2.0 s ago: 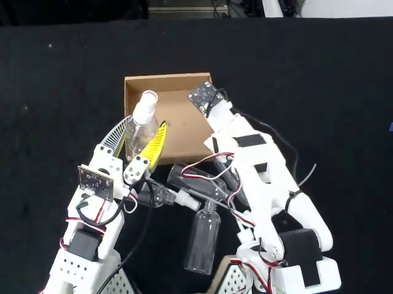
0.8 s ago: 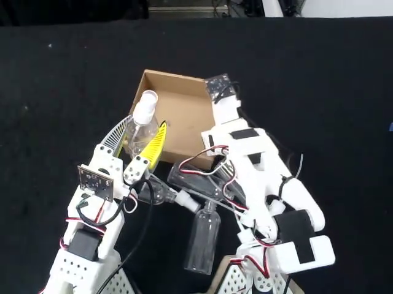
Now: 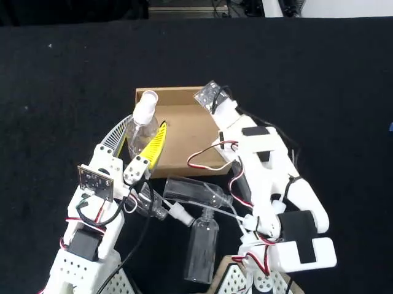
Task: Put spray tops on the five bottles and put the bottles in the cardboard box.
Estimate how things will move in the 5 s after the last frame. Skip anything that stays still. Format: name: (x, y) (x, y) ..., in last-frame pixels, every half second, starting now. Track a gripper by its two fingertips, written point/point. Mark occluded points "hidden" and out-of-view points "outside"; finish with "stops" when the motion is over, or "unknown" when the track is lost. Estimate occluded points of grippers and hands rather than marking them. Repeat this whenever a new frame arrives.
clear bottle with spray top: (142, 127) (142, 127) (142, 127) (135, 123) (127, 119) (123, 116) (119, 112) (122, 106) (130, 98) (137, 90) (140, 92)
left gripper: (131, 115)/(165, 122) (131, 115)/(165, 122) (131, 115)/(165, 122) (123, 111)/(157, 117) (115, 107)/(150, 111) (110, 104)/(145, 107) (106, 101)/(141, 103) (109, 96)/(143, 97) (118, 91)/(150, 91) (127, 86)/(156, 85) (129, 87)/(158, 85)
right gripper: (223, 147)/(230, 143) (223, 146)/(230, 142) (224, 148)/(231, 145) (223, 148)/(230, 145) (222, 149)/(230, 146) (223, 152)/(232, 149) (223, 154)/(235, 152) (231, 157)/(243, 155) (243, 160)/(253, 158) (255, 162)/(264, 161) (257, 163)/(266, 162)

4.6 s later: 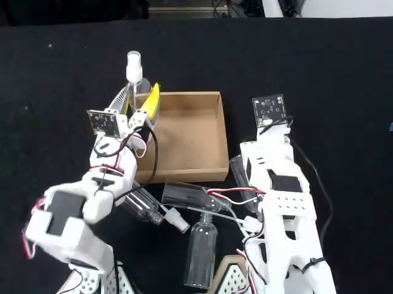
clear bottle with spray top: (139, 88) (140, 92) (142, 97) (143, 99) (146, 100) (146, 100) (148, 100) (149, 97) (152, 101) stops
left gripper: (128, 85)/(157, 84) (129, 87)/(158, 86) (130, 89)/(158, 88) (132, 90)/(159, 89) (133, 89)/(161, 90) (134, 89)/(162, 90) (136, 88)/(165, 91) (138, 87)/(167, 89) (138, 89)/(176, 94) (136, 91)/(179, 98) (130, 100)/(175, 107)

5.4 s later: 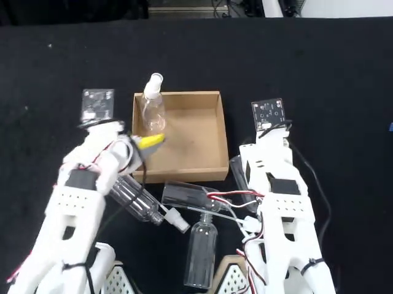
clear plastic bottle: (136, 199) (135, 199) (130, 195) (125, 190) (120, 188) (116, 195) (113, 201) (112, 202) (112, 202) (107, 201) (93, 199)
left gripper: (117, 130)/(165, 136) (87, 162)/(133, 166) (79, 164)/(123, 165) (71, 165)/(113, 165) (63, 168)/(103, 166) (57, 175)/(95, 174) (50, 181)/(86, 182) (65, 187)/(95, 209) (93, 190)/(115, 218) (107, 190)/(123, 220) (94, 188)/(109, 216)

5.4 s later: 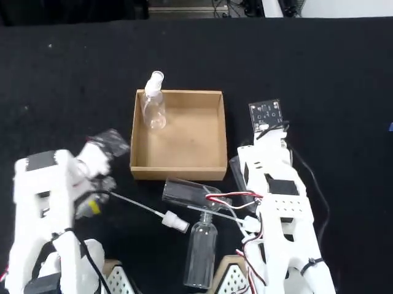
clear plastic bottle: (83, 197) (54, 202) (47, 203) (43, 204) (35, 205) (7, 210) (2, 213) (2, 211) (2, 211) (3, 213) (4, 214)
left gripper: (84, 187)/(98, 213) (47, 188)/(69, 204) (44, 183)/(67, 196) (44, 183)/(68, 199) (39, 183)/(63, 201) (5, 189)/(28, 202) (0, 195)/(20, 200) (2, 197)/(22, 202) (4, 194)/(26, 203) (9, 191)/(24, 202) (11, 191)/(27, 203)

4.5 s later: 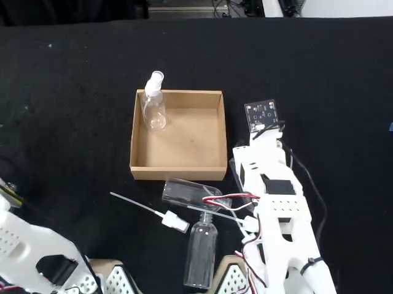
clear plastic bottle: (3, 213) (4, 214) (5, 214) (5, 213) (10, 202) (36, 168) (58, 154) (62, 157) (63, 159) stops
left gripper: (9, 191)/(24, 202) (11, 191)/(27, 203) (7, 194)/(25, 207) (5, 195)/(23, 209) (10, 184)/(29, 197) (31, 148)/(49, 147) (44, 136)/(62, 124) (51, 143)/(69, 131) stops
right gripper: (252, 168)/(260, 167) (252, 168)/(260, 167) (252, 168)/(260, 167) (252, 168)/(260, 167) (252, 168)/(260, 167) (252, 168)/(260, 167) (258, 167)/(266, 165) (254, 157)/(263, 156) (241, 142)/(254, 140) (228, 127)/(244, 124) (223, 127)/(240, 124)

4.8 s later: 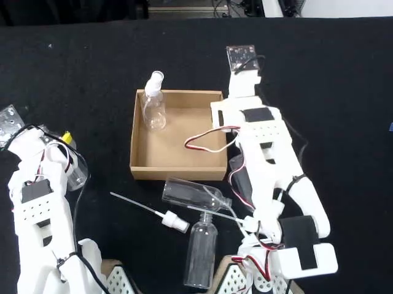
cardboard box: (179, 135) (178, 135) (178, 135) (184, 135) (189, 134) stops
right gripper: (223, 126)/(241, 123) (222, 129)/(237, 126) (220, 132)/(233, 129) (227, 129)/(238, 127) (231, 125)/(242, 123) (218, 132)/(231, 129) (198, 147)/(213, 143) (189, 152)/(206, 147) (183, 153)/(202, 147) (180, 151)/(200, 145) (179, 149)/(200, 144)

